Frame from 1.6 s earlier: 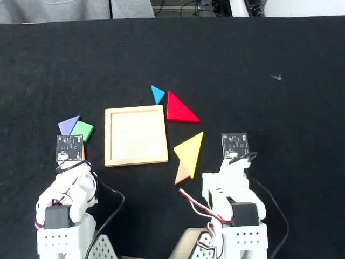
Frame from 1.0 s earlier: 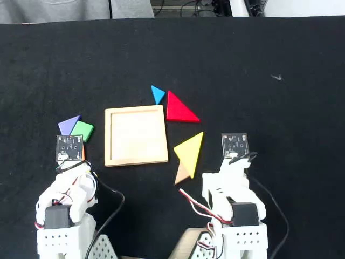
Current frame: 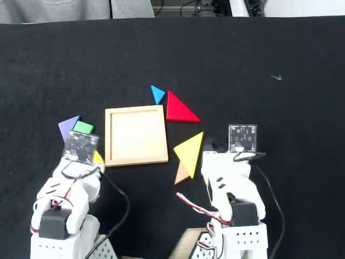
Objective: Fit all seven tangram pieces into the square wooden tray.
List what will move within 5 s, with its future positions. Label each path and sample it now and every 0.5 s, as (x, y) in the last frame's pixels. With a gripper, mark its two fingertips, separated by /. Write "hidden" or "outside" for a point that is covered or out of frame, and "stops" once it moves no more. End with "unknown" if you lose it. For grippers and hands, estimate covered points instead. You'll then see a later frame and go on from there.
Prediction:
large yellow triangle: (190, 153) (190, 153) (190, 153) (190, 153) (190, 153) (190, 153) (190, 153) (190, 152) (193, 152) (195, 153) (202, 158)
left gripper: (91, 161)/(99, 160) (128, 150)/(138, 150) (165, 139)/(178, 140) (182, 142)/(198, 145) (176, 139)/(196, 143) (175, 142)/(197, 146) (178, 148)/(200, 154) (180, 150)/(201, 157) (184, 149)/(201, 156) (188, 148)/(201, 155) (196, 153)/(206, 160)
right gripper: (224, 156)/(231, 157) (247, 160)/(253, 162) (270, 164)/(275, 167) (275, 167)/(281, 171) (266, 163)/(272, 166) (266, 163)/(272, 166) (266, 163)/(272, 166) (266, 163)/(272, 166) (266, 163)/(272, 166) (266, 163)/(272, 166) (271, 165)/(276, 168)

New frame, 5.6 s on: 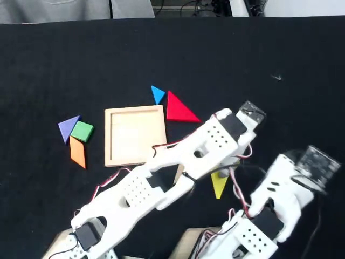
large yellow triangle: (220, 173) (218, 173) (217, 172) (217, 172) (217, 172) (214, 169) (202, 154) stops
left gripper: (215, 169)/(223, 176) (212, 166)/(221, 175) (210, 163)/(218, 175) (215, 167)/(224, 180) (221, 172)/(231, 186) (220, 172)/(230, 187) (207, 153)/(217, 168) (201, 149)/(212, 164) (195, 144)/(207, 160) (192, 145)/(204, 163) (191, 145)/(202, 163)
right gripper: (284, 172)/(289, 175) (287, 175)/(292, 179) (291, 177)/(296, 182) (293, 179)/(298, 184) (294, 181)/(299, 185) (294, 181)/(299, 185) (293, 180)/(298, 184) (289, 177)/(294, 181) (284, 174)/(290, 178) stops

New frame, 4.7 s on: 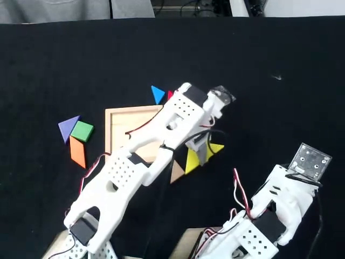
large yellow triangle: (200, 154) (199, 154) (199, 152) (198, 152) (198, 152) (198, 152) (198, 152) (201, 153) (203, 157) (203, 156) (204, 143)
left gripper: (191, 146)/(203, 165) (191, 144)/(202, 162) (194, 141)/(206, 158) (193, 141)/(204, 159) (192, 144)/(202, 161) (193, 145)/(202, 161) (194, 147)/(202, 161) (198, 147)/(205, 160) (203, 152)/(208, 161) (203, 155)/(208, 162) (202, 144)/(207, 151)

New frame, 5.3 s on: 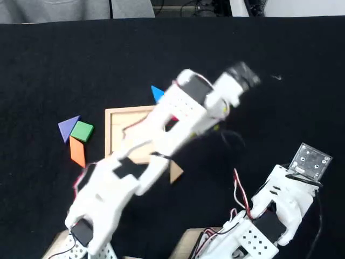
large yellow triangle: (205, 126) (168, 127) (132, 129) (137, 140) (140, 149) (139, 152) (138, 156) (137, 155) (136, 150) (135, 151) (133, 154)
left gripper: (202, 126)/(206, 133) (161, 128)/(163, 135) (120, 131)/(121, 138) (123, 138)/(123, 145) (125, 146)/(125, 153) (126, 149)/(125, 157) (126, 152)/(125, 162) (128, 150)/(127, 161) (132, 134)/(133, 144) (134, 125)/(139, 131) (130, 125)/(135, 130)
right gripper: (284, 173)/(289, 177) (273, 169)/(279, 172) (262, 166)/(268, 167) (258, 165)/(265, 166) stops

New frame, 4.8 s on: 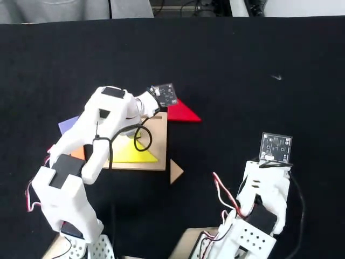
left gripper: (133, 131)/(137, 137) (127, 115)/(133, 120) (84, 127)/(92, 128) (73, 151)/(81, 149) (67, 166)/(74, 163) (61, 169)/(68, 165) (62, 168)/(70, 165) stops
right gripper: (258, 165)/(265, 166) (258, 165)/(265, 166) (247, 163)/(253, 163) (245, 151)/(252, 149) (213, 120)/(221, 116) (181, 118)/(191, 109) (178, 122)/(189, 110) (178, 120)/(189, 107) (179, 116)/(190, 104) (182, 112)/(192, 101) (182, 106)/(192, 95)

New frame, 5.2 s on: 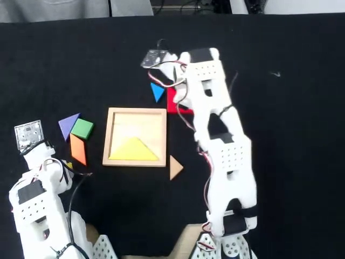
large red triangle: (178, 104) (185, 106) (191, 108) (206, 115) (206, 115) (206, 115) (206, 115) (206, 116) (197, 116) (187, 116) (178, 116)
right gripper: (182, 104)/(192, 92) (181, 105)/(192, 94) (180, 107)/(192, 96) (193, 110)/(207, 99) (200, 122)/(213, 110) (198, 121)/(212, 110) (194, 115)/(209, 106) (196, 119)/(208, 110) (194, 118)/(203, 110) (191, 116)/(198, 109) (188, 115)/(194, 109)

